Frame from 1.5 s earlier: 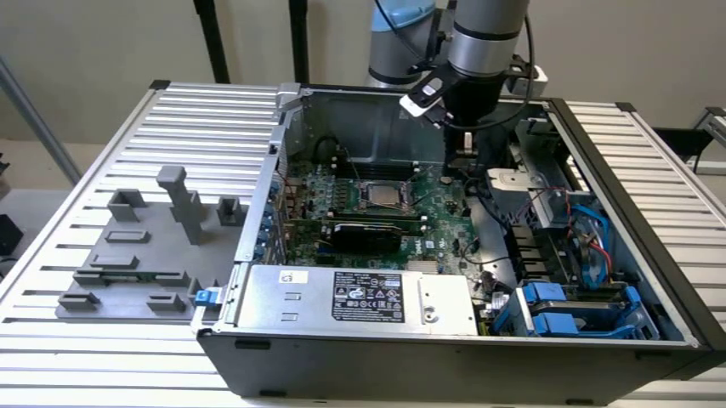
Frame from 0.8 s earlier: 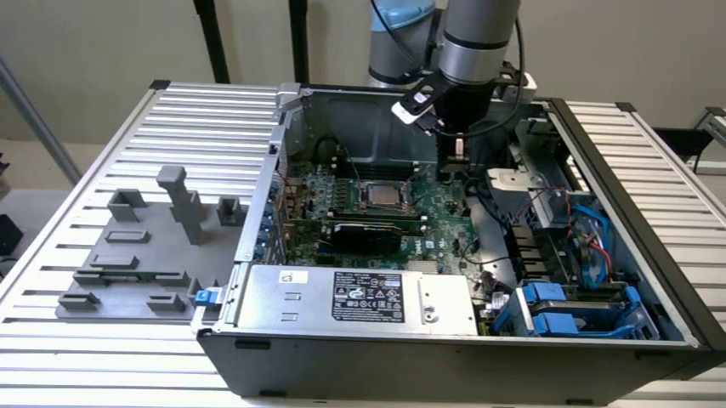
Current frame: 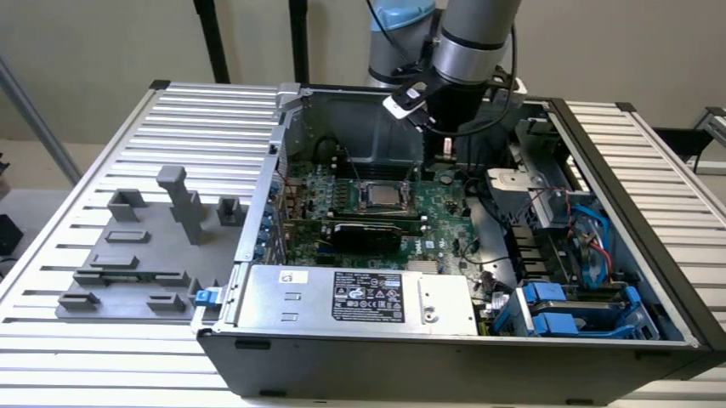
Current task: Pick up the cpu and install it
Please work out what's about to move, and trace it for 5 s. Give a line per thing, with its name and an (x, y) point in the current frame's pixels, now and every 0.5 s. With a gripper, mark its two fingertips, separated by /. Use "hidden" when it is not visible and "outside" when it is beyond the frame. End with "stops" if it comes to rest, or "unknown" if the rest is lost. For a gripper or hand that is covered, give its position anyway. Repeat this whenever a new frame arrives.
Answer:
gripper: (427, 178)/(427, 177) (417, 177)/(417, 177) (409, 178)/(409, 177) (400, 179)/(400, 178) (388, 181)/(388, 180) (376, 182)/(376, 181) (366, 185)/(366, 184) (365, 189)/(365, 188) (365, 193)/(365, 192) stops

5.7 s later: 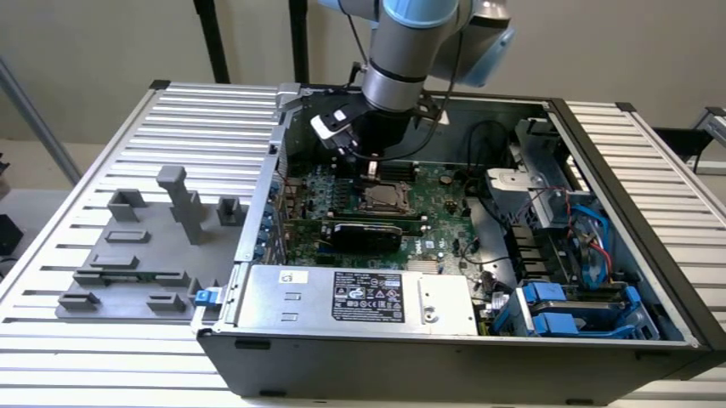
gripper: (357, 194)/(357, 193) (345, 193)/(345, 192) (344, 193)/(344, 193) (344, 193)/(344, 193) (344, 193)/(344, 193) (343, 192)/(343, 192) (343, 189)/(343, 188) (343, 187)/(343, 186) stops

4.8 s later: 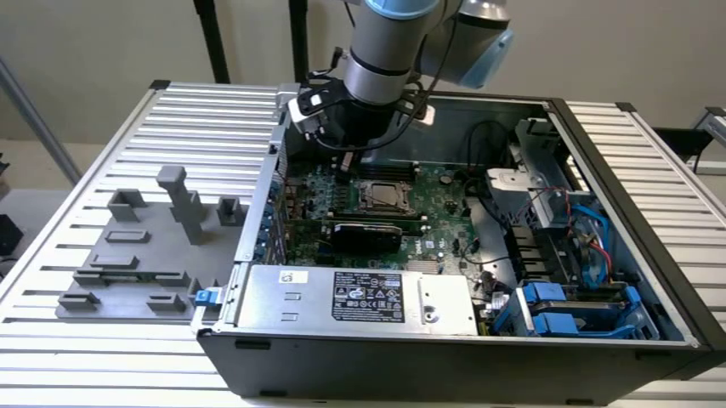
gripper: (343, 183)/(343, 183) (342, 180)/(342, 179) (341, 178)/(342, 177) (340, 176)/(340, 175) (338, 172)/(339, 171) (338, 169)/(339, 168) (338, 172)/(338, 171) (338, 168)/(339, 167) (339, 163)/(339, 162) (339, 158)/(340, 158) (341, 156)/(341, 156)

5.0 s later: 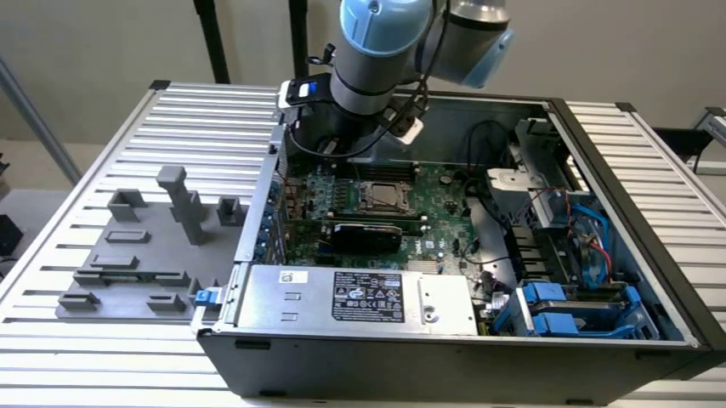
metal CPU socket lever: (354, 165) (358, 164) (364, 164) (367, 166) (368, 167) (368, 167) (369, 167) stops
gripper: (341, 156)/(341, 156) (345, 157)/(346, 156) (357, 158)/(358, 157) (361, 160)/(362, 159) (361, 165)/(362, 164) (361, 169)/(361, 168) (360, 171)/(361, 170) (361, 173)/(361, 172) (364, 174)/(365, 174) stops

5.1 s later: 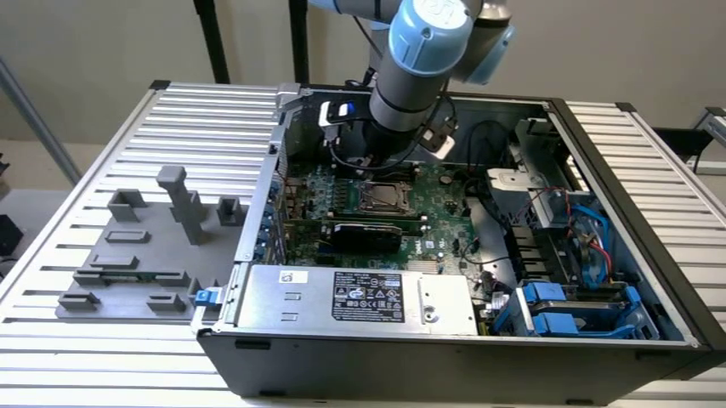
gripper: (369, 175)/(370, 174) (371, 177)/(372, 176) (375, 179)/(376, 178) (380, 179)/(380, 179) (385, 180)/(386, 179) (389, 180)/(389, 179) stops

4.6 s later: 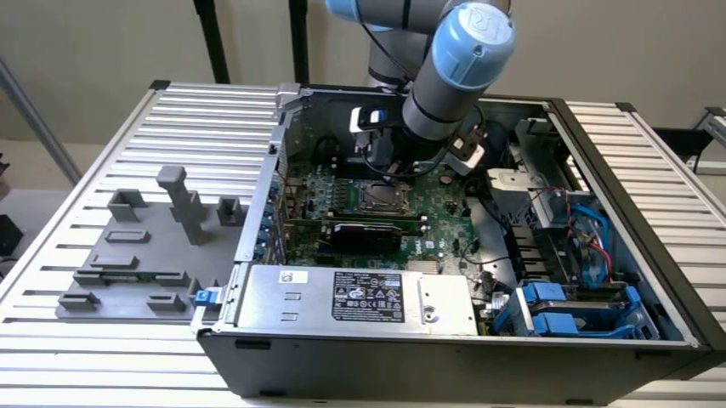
gripper: (391, 178)/(392, 178) (391, 179)/(392, 178) (392, 175)/(392, 175) (390, 175)/(391, 175) (389, 176)/(390, 175) (389, 179)/(389, 179) (387, 182)/(388, 181) (382, 183)/(383, 182) (371, 184)/(371, 183) stops

